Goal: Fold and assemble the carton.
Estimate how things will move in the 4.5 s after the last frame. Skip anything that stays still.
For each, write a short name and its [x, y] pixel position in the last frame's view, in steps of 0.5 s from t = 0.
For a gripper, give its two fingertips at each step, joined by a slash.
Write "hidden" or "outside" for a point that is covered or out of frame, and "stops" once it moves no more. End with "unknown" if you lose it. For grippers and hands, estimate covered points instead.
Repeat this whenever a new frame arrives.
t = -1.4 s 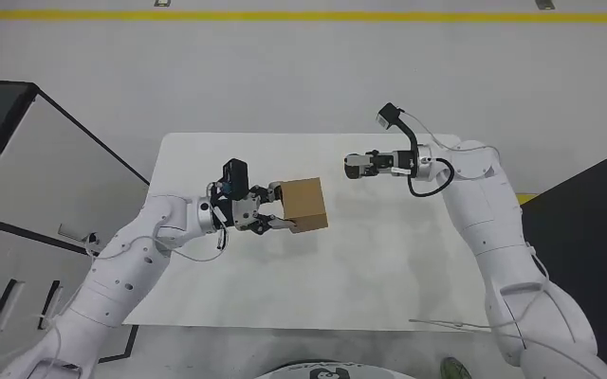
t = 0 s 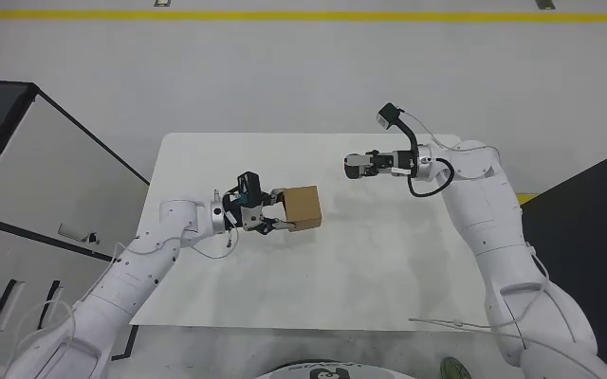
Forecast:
robot's left gripper: [291, 195]/[296, 223] [296, 203]/[299, 231] [297, 201]/[300, 227] [299, 202]/[302, 228] [297, 205]/[300, 230] [296, 207]/[299, 232] [289, 198]/[295, 238] [273, 180]/[284, 226] [250, 168]/[258, 222] [220, 166]/[229, 227]

